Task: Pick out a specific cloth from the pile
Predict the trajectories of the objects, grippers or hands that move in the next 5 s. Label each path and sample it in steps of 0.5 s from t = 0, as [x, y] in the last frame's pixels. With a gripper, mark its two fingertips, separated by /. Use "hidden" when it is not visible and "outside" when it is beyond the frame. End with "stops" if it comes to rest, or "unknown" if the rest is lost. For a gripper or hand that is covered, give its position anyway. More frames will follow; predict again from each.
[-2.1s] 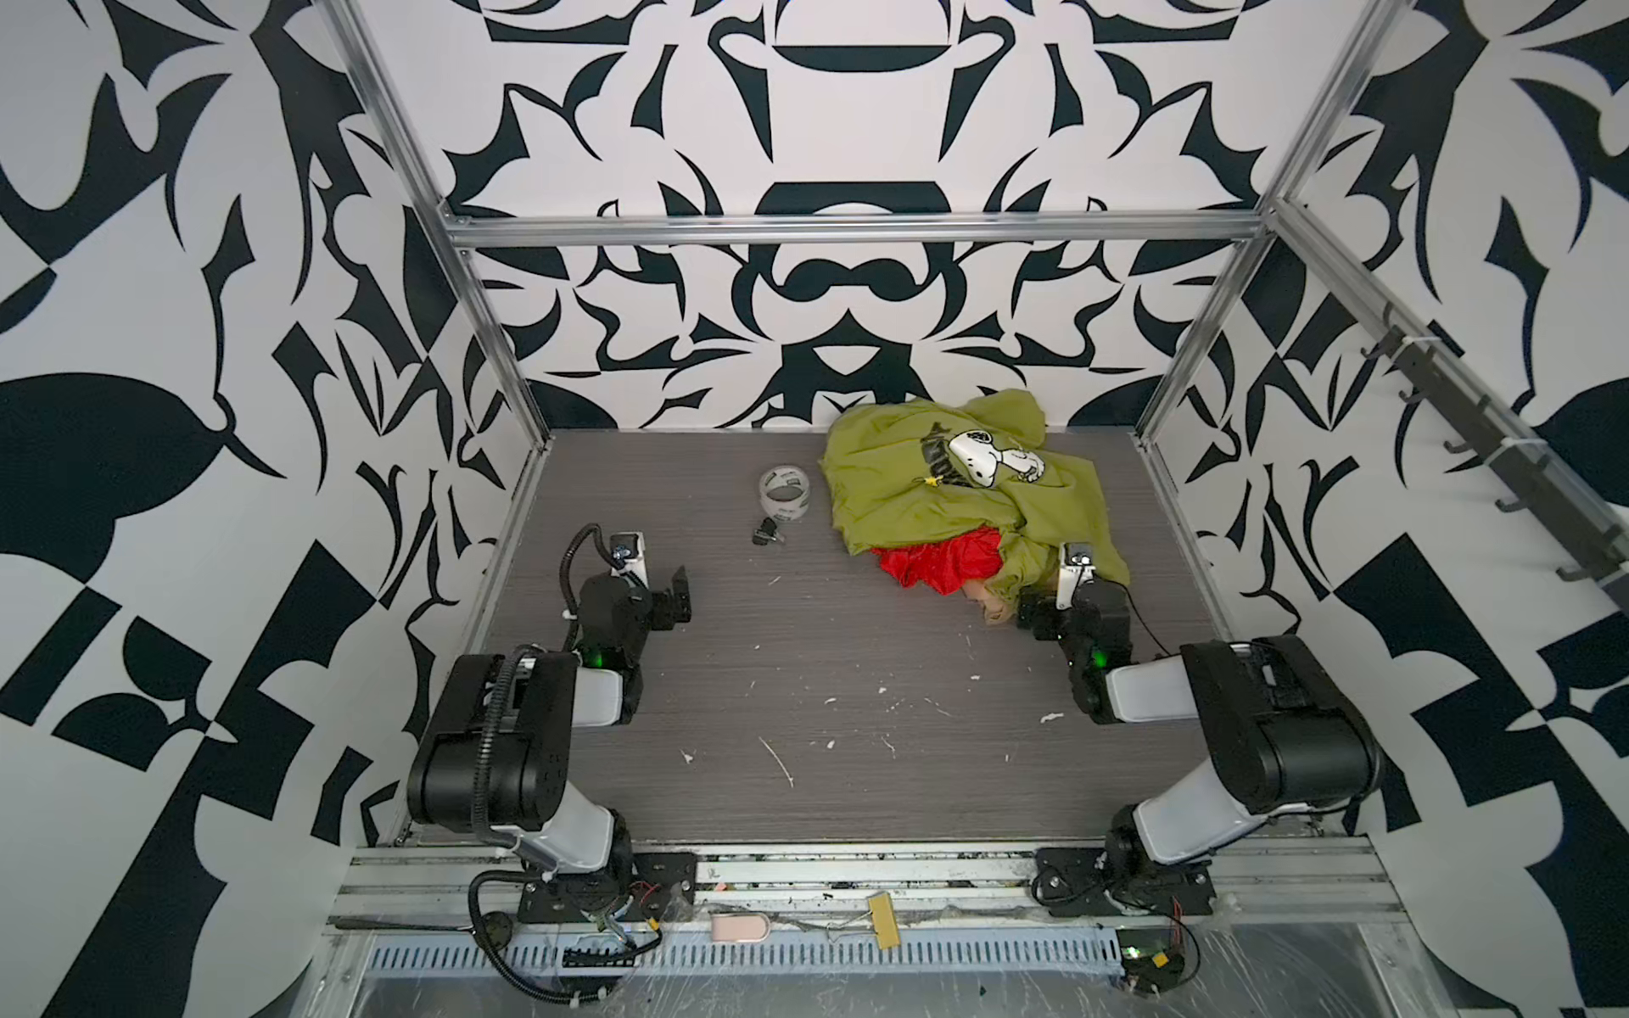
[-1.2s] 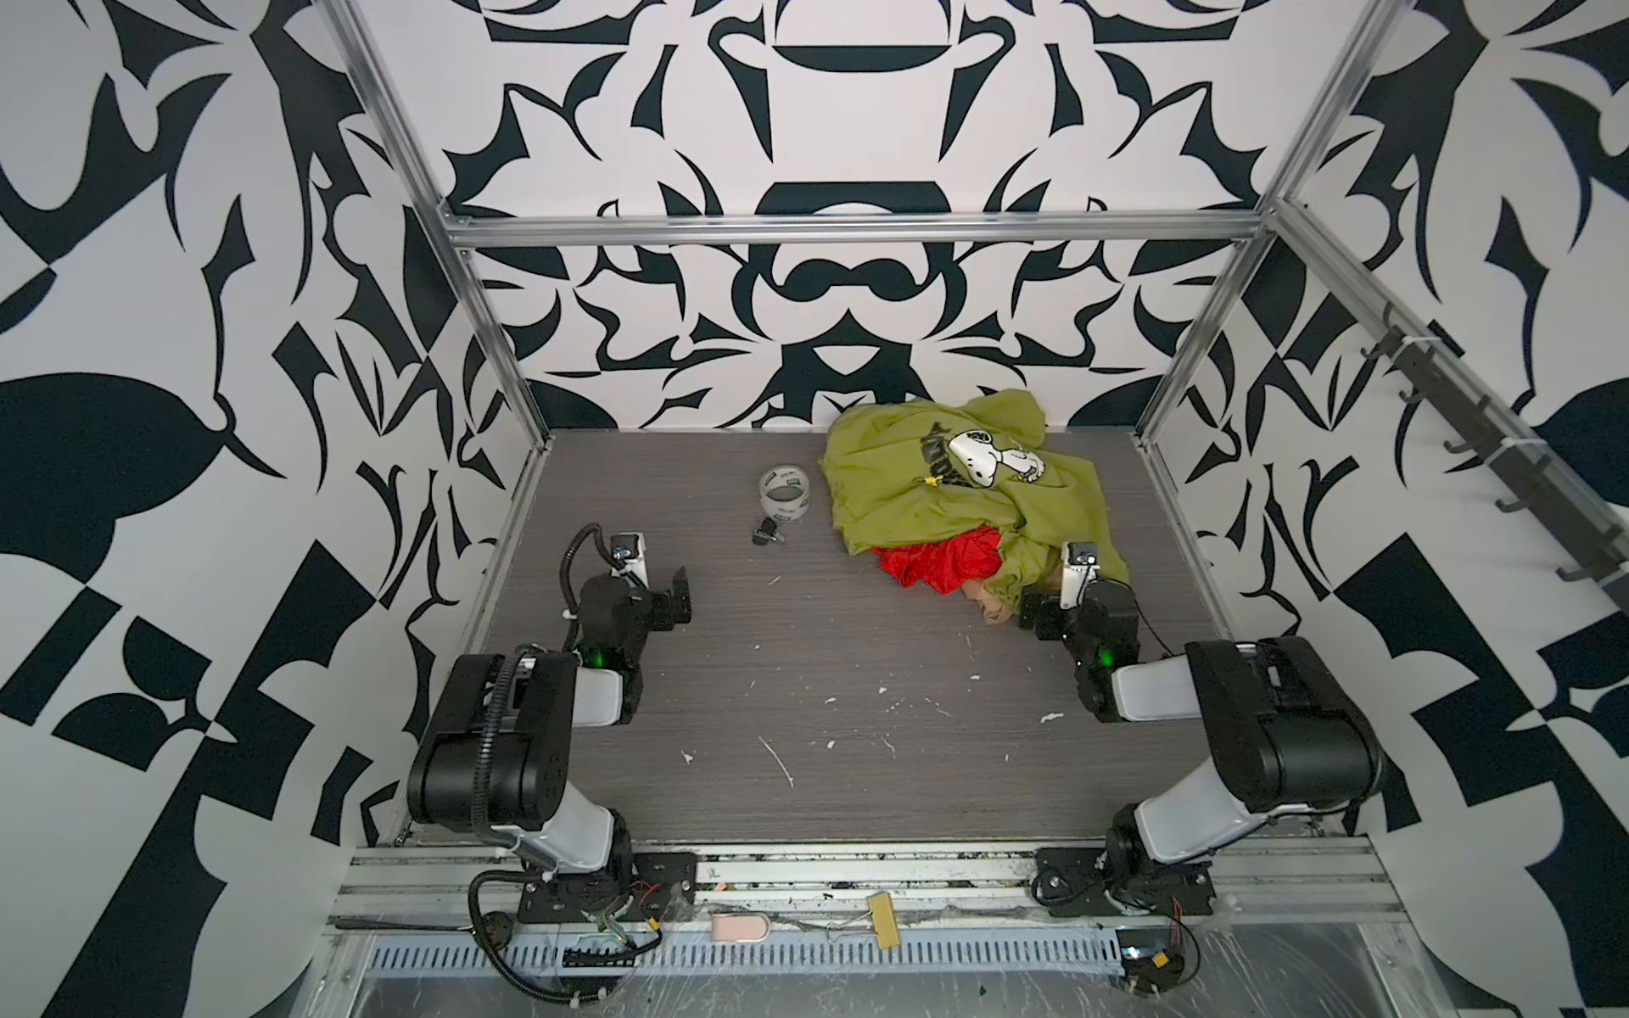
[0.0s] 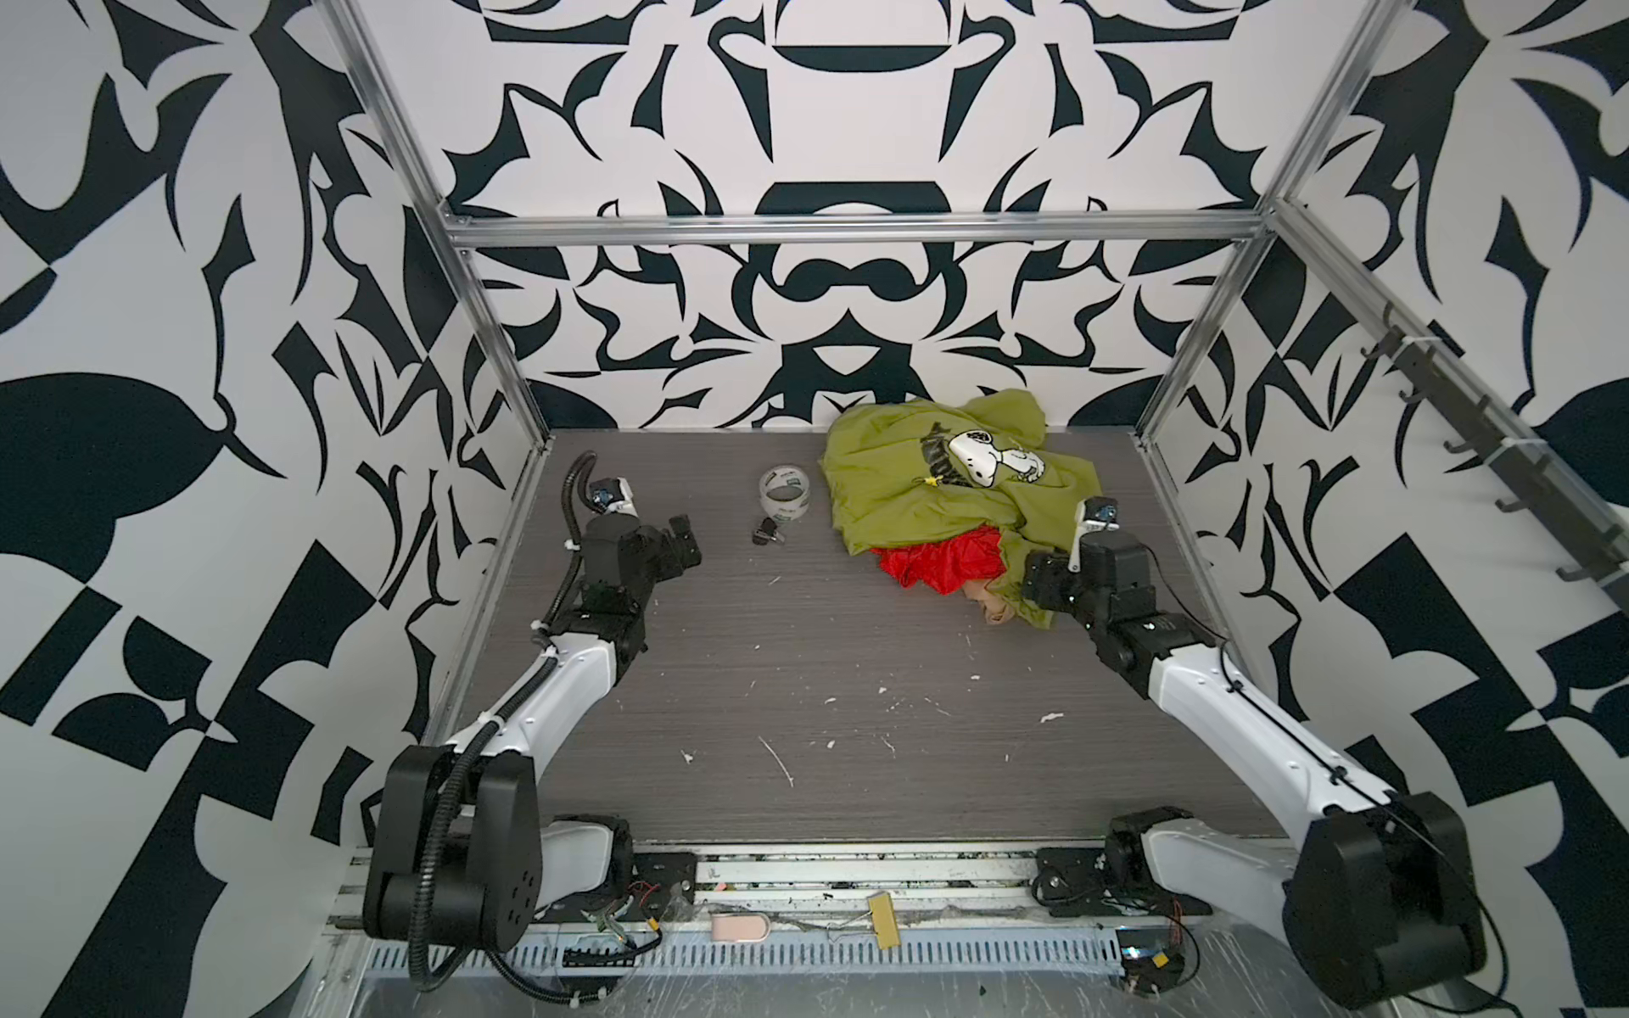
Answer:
left gripper: [682, 517]/[677, 532] [769, 522]/[761, 540] [789, 545]/[784, 562] [807, 548]/[802, 565] [853, 550]/[845, 568] [915, 553]/[910, 571] [917, 558]/[913, 575] [911, 562]/[909, 572] [910, 557]/[910, 562] [917, 534]/[917, 539] [923, 515]/[923, 520]
right gripper: [1031, 552]/[1028, 573] [977, 537]/[977, 560] [965, 545]/[965, 568] [978, 549]/[978, 572] [965, 529]/[965, 552] stops

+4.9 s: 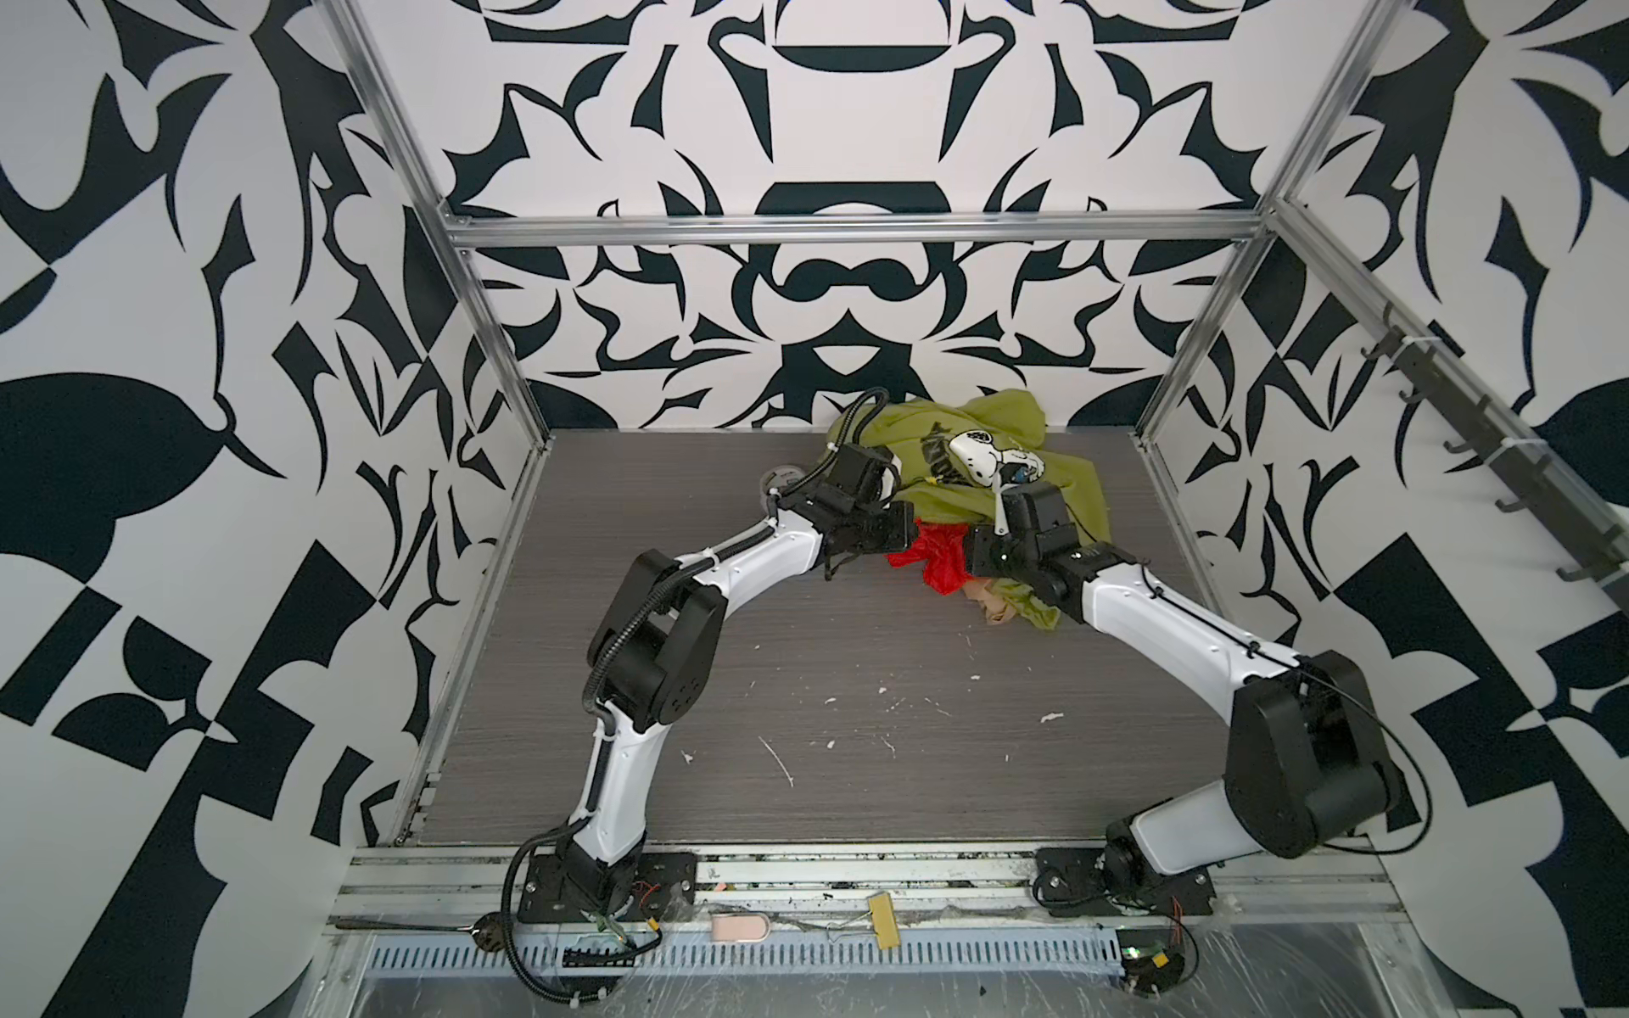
red cloth: [939, 550] [934, 539] [934, 533] [934, 522] [934, 511] stops
left gripper: [921, 522]/[921, 527] [929, 488]/[929, 494] [933, 467]/[933, 472] [936, 438]/[936, 443] [934, 412]/[934, 417] stops
right gripper: [972, 532]/[972, 555] [973, 526]/[973, 549] [975, 521]/[975, 544] [975, 516]/[975, 539] [977, 514]/[977, 537] [969, 517]/[972, 540] [965, 517]/[967, 540] [960, 514]/[962, 534] [960, 512]/[962, 527] [969, 509]/[969, 517] [979, 495]/[979, 500]

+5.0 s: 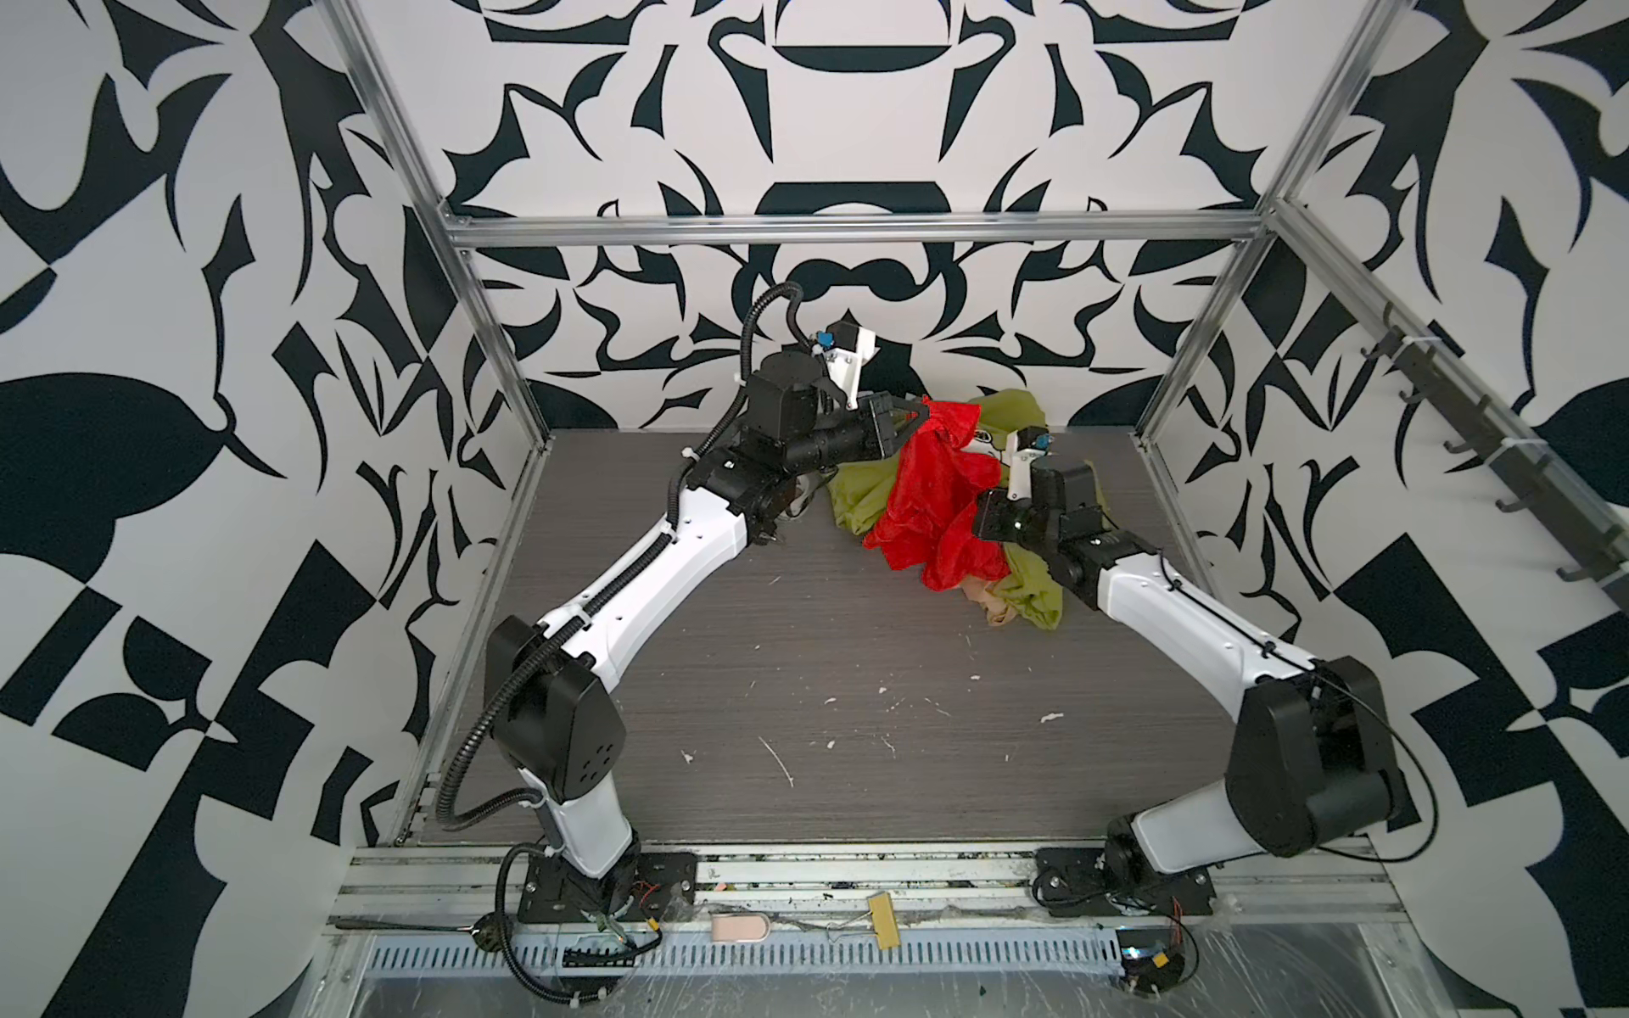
red cloth: [937, 501] [943, 493] [945, 486] [947, 480] [952, 473] [942, 463] [949, 459] [942, 462] [937, 473] [916, 520] [878, 571]
left gripper: [929, 407]/[929, 412] [925, 403]/[925, 408] [919, 395]/[919, 401] [913, 387]/[913, 392] [909, 374]/[909, 379] [898, 363]/[898, 368] [894, 353]/[894, 358] [891, 341]/[891, 349] [888, 344]/[888, 351] [875, 398]/[875, 405] [851, 475]/[851, 481]
right gripper: [980, 494]/[980, 499] [993, 481]/[993, 486] [1001, 454]/[1001, 459] [1008, 423]/[1008, 428] [1016, 392]/[1016, 397] [1018, 370]/[1018, 375] [1023, 349]/[1023, 354] [1010, 344]/[1010, 349] [1013, 366]/[1013, 372] [981, 416]/[981, 421] [925, 482]/[925, 487]

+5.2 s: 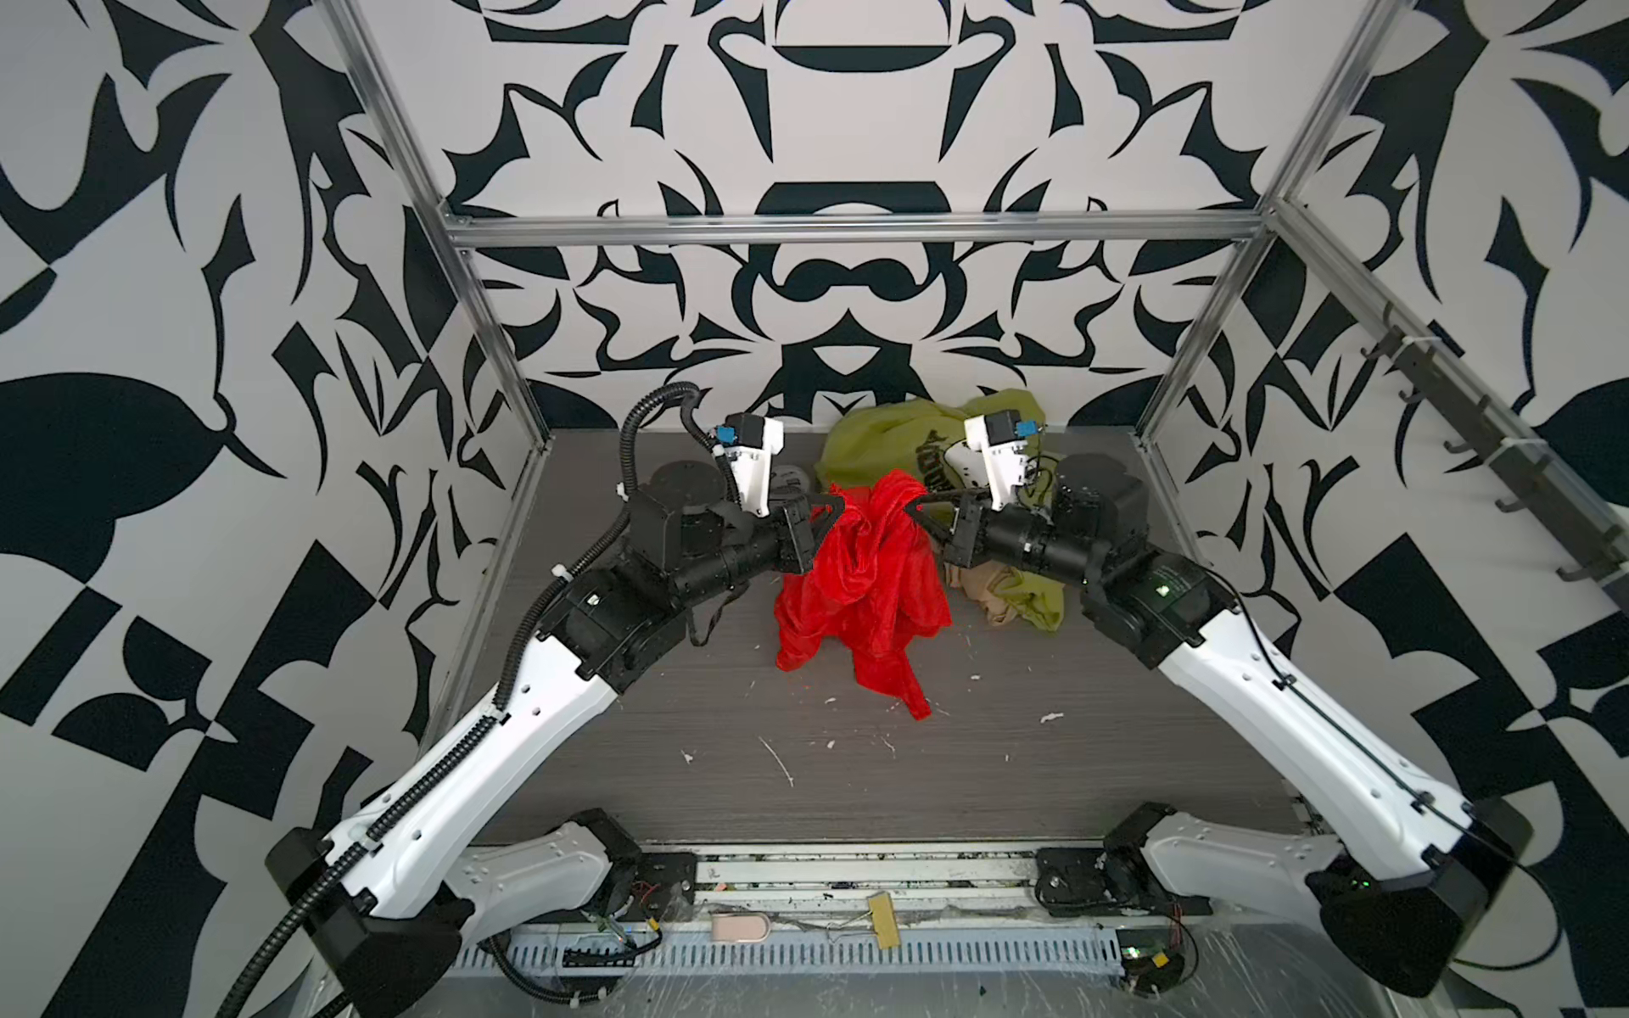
red cloth: [865, 588] [857, 602] [853, 617] [847, 630] [843, 637] [843, 635] [843, 632] [844, 635] [847, 637] [853, 638] [860, 641]
left gripper: [843, 501]/[843, 506] [821, 513]/[821, 518] [819, 526]/[819, 531] [821, 539]/[821, 544] [822, 550]/[822, 555] [817, 549]/[817, 555] [813, 549]/[813, 554] [817, 552]/[817, 557] [827, 553]/[827, 558] [845, 556]/[845, 561] [878, 565]/[878, 570]
right gripper: [906, 504]/[906, 509] [904, 538]/[904, 543] [904, 577]/[904, 582] [902, 603]/[902, 608] [903, 612]/[903, 617] [911, 616]/[911, 621] [916, 620]/[916, 626] [919, 625]/[919, 631] [926, 621]/[926, 630] [930, 608]/[932, 620] [952, 596]/[956, 611]

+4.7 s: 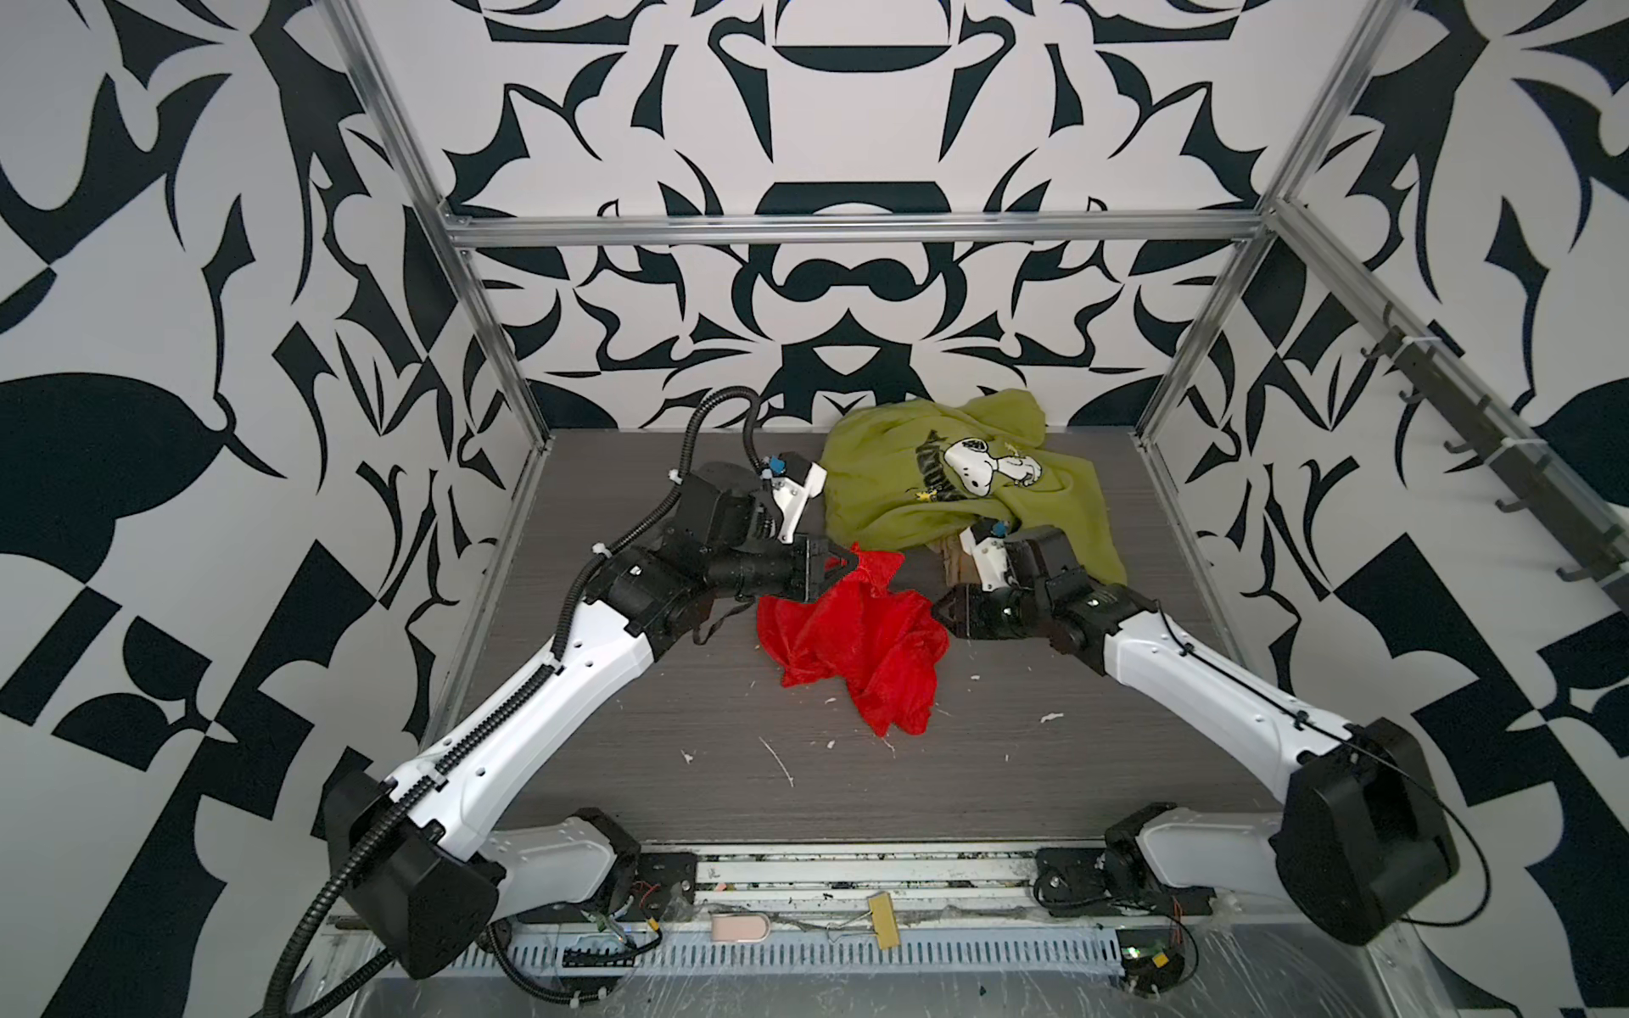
red cloth: [855, 639] [864, 643] [872, 656] [880, 669] [887, 681] [882, 680] [881, 680] [881, 677] [879, 677] [865, 721] [859, 741]
left gripper: [858, 557]/[858, 562] [896, 572]/[896, 577] [946, 628]/[944, 633] [986, 680]/[982, 684] [1006, 691]/[988, 698] [937, 621]/[926, 642] [907, 609]/[901, 636] [895, 595]/[879, 614] [885, 626]/[862, 646] [879, 675]/[858, 696] [867, 706]/[845, 724]
right gripper: [932, 603]/[934, 616] [970, 590]/[974, 607] [991, 590]/[996, 609] [1002, 600]/[1007, 620] [1001, 610]/[1006, 630] [978, 620]/[986, 640] [935, 663]/[941, 681] [918, 627]/[923, 645] [903, 617]/[908, 630] [883, 660]/[888, 668] [879, 682]/[884, 690]

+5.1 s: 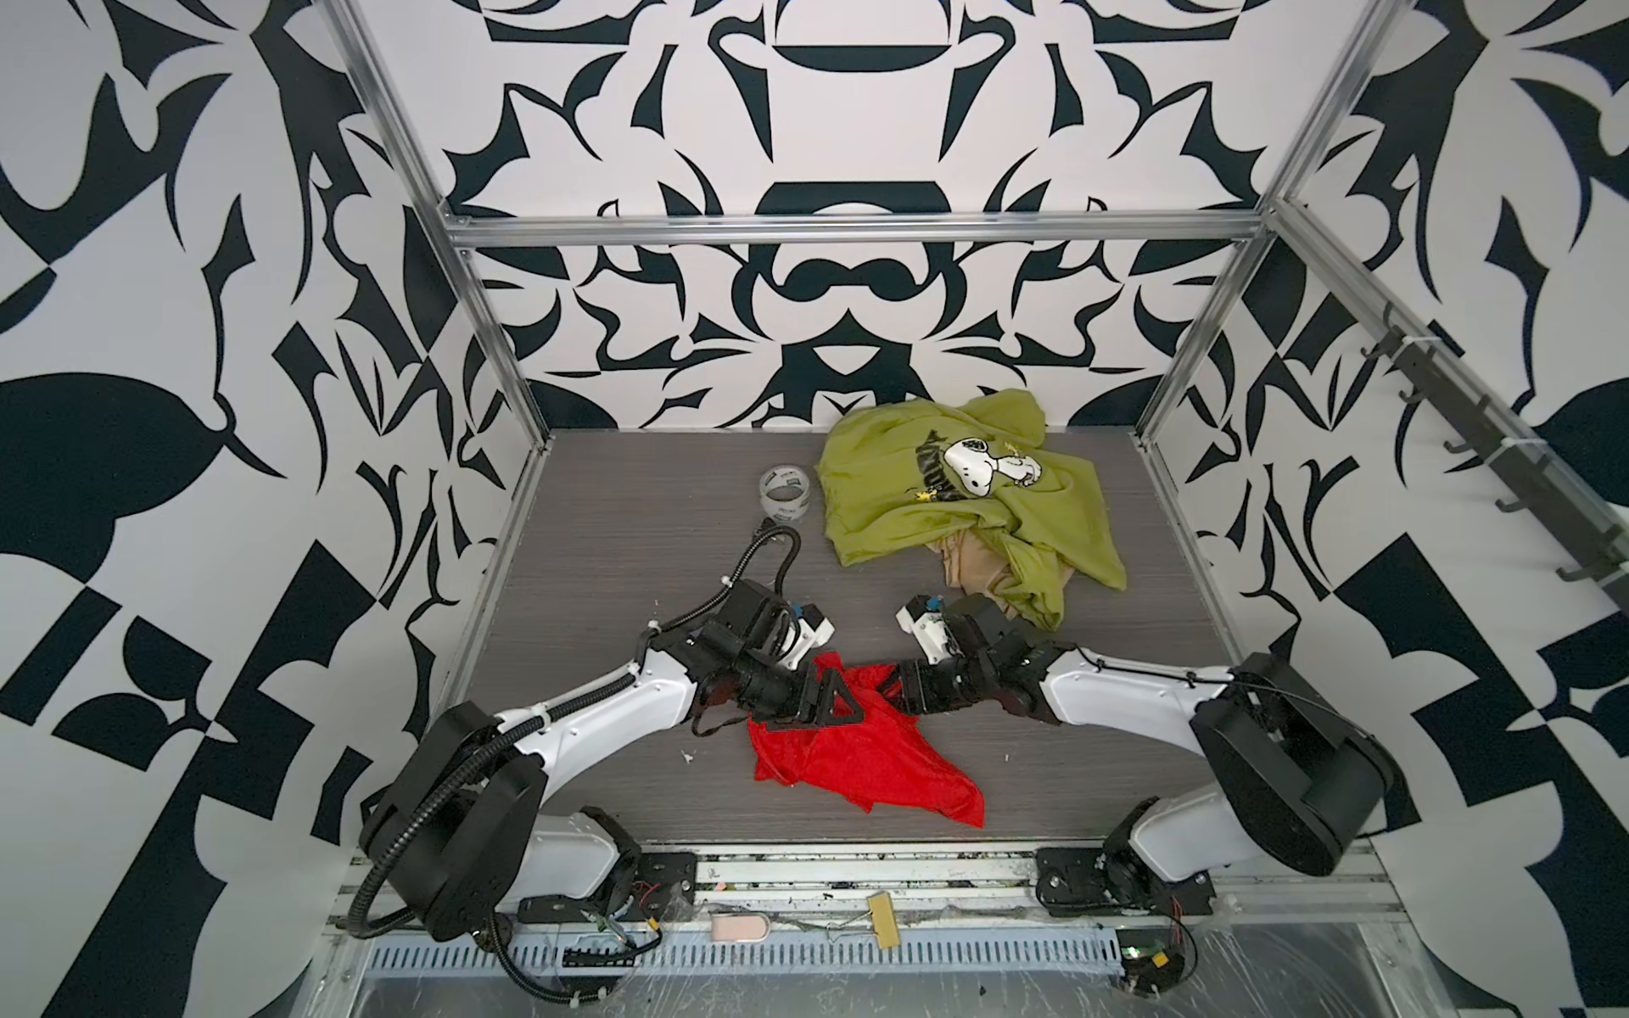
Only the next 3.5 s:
left gripper: [865, 710]/[843, 728] [858, 715]/[835, 730] [846, 667]/[835, 690] [736, 610]/[728, 630] [683, 587]/[678, 605] [681, 573]/[679, 591] stops
right gripper: [878, 685]/[883, 692] [860, 680]/[865, 690] [882, 648]/[892, 668] [990, 623]/[991, 645] [1014, 623]/[1014, 644] [1020, 606]/[1020, 626] [1023, 590]/[1023, 608] [1023, 588]/[1023, 606]

